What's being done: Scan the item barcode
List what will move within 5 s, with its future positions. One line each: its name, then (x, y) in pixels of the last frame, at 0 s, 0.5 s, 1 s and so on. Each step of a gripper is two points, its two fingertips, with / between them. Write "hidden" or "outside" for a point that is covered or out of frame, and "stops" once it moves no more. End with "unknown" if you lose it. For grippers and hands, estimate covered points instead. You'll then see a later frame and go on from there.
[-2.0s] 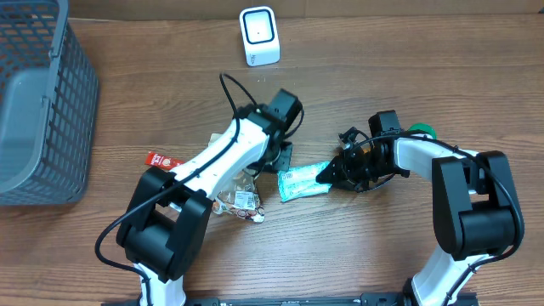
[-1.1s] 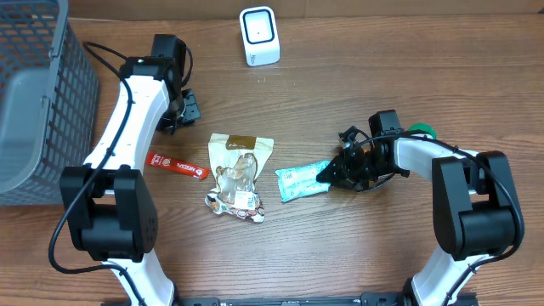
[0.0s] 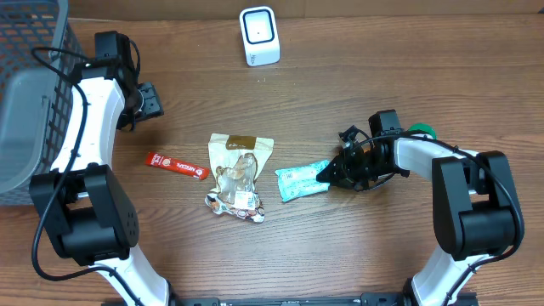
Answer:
teal wipes packet: (303, 180) (304, 177) (311, 138) (329, 46) hidden hidden hidden (259, 26) (263, 40) (285, 57) (318, 93)
robot's left gripper: (131, 119)/(153, 111) (127, 116)/(166, 107) stops
robot's right gripper: (319, 180)/(321, 181) (320, 180)/(320, 181) (325, 148)/(326, 148) (345, 46)/(346, 46) (292, 6)/(292, 5) (283, 4)/(284, 3) (276, 19)/(276, 18) (269, 31)/(269, 30) (262, 49)/(263, 48) (277, 35)/(277, 35) (337, 127)/(337, 127)

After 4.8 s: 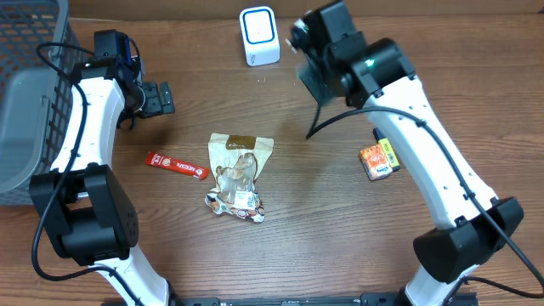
teal wipes packet: (313, 75) (327, 120) (338, 156) stops
robot's right gripper: (324, 80)/(325, 80) (349, 150)/(351, 149) (335, 134)/(373, 129) (333, 133)/(372, 130) (333, 133)/(372, 130) (333, 133)/(372, 130) (333, 132)/(371, 129) (327, 124)/(365, 122) (325, 156)/(326, 156) (231, 151)/(263, 138) (242, 161)/(273, 149)

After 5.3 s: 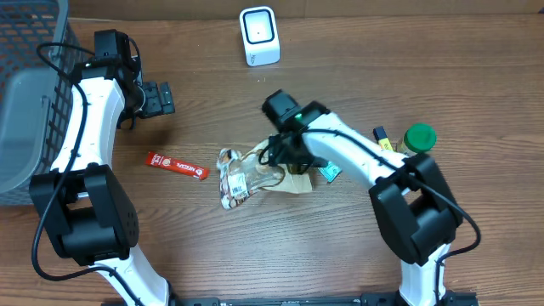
beige snack pouch with clear window: (264, 173) (264, 173) (264, 173) (264, 173) (265, 173) (265, 172) (261, 168) (257, 165) (254, 164) stops
robot's left gripper: (127, 116)/(167, 106) (127, 116)/(167, 106) (127, 116)/(167, 106) (163, 130)/(188, 120) (225, 166)/(229, 166) (234, 172)/(236, 172) (232, 170)/(234, 170) (231, 169)/(233, 169) (229, 169)/(231, 169) stops
robot's right gripper: (278, 163)/(312, 162) (269, 165)/(303, 164) (270, 176)/(303, 173) (267, 176)/(301, 174) (264, 179)/(298, 175) (268, 175)/(301, 171) (267, 168)/(299, 164) (259, 168)/(283, 168) (258, 170)/(275, 172) (257, 166)/(273, 168) (257, 167)/(266, 168)

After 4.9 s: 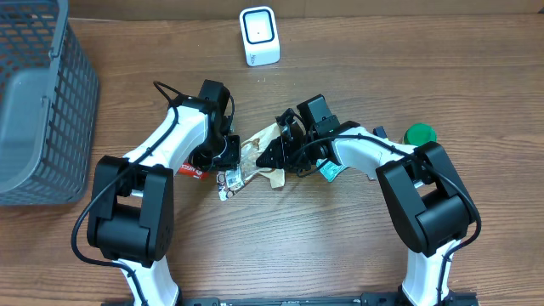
beige snack pouch with clear window: (251, 162) (249, 163) (247, 163) (246, 163) (244, 157) (234, 113) (226, 21) (221, 2) hidden hidden (243, 20)
robot's left gripper: (227, 169)/(230, 168) (224, 168)/(228, 168) (210, 155)/(216, 155) (145, 116)/(163, 111) (120, 114)/(160, 102) stops
robot's right gripper: (258, 166)/(267, 167) (257, 168)/(263, 169) (258, 168)/(263, 169) (258, 169)/(263, 170) (258, 170)/(263, 170) (248, 116)/(254, 115) (250, 25)/(256, 17) outside (253, 3)/outside (266, 11)/(271, 5) (259, 27)/(263, 21)

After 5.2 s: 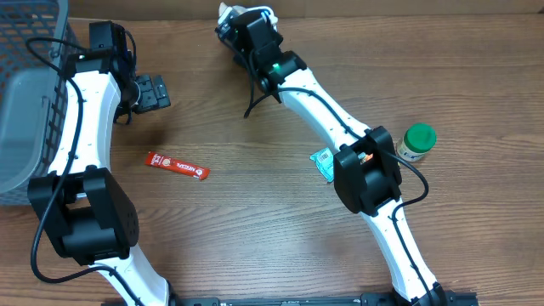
beige snack pouch with clear window: (243, 20) (255, 33) (325, 119) (342, 147) (345, 153) stops
red coffee stick sachet: (177, 166) (177, 166) (177, 166) (177, 166) (177, 166) (177, 166) (177, 166) (178, 166) (200, 157) (250, 140) (259, 138)
robot's right gripper: (248, 40)/(253, 34) (260, 32)/(266, 27) (343, 116)/(350, 115) (370, 146)/(380, 142) (346, 119)/(384, 110) (256, 101)/(289, 103) (174, 169)/(205, 151) (178, 180)/(201, 162) (212, 171)/(212, 170) (269, 153)/(273, 151) (264, 150)/(279, 145)

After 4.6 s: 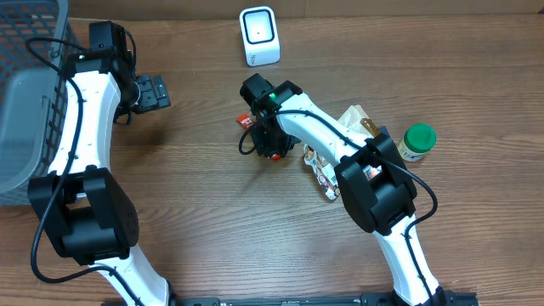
red coffee stick sachet: (259, 137) (259, 138) (262, 140) (260, 140) (250, 138) (254, 125) (266, 103) (268, 98) (265, 101) (262, 105) (253, 119)
robot's right gripper: (268, 154)/(276, 151) (265, 153)/(280, 147) (271, 163)/(282, 160) (272, 163)/(281, 160) (275, 164)/(276, 163) (269, 156)/(269, 156) (279, 130)/(279, 130) (277, 128)/(277, 128) (264, 133)/(265, 133) (281, 128)/(281, 127) (262, 153)/(272, 148)

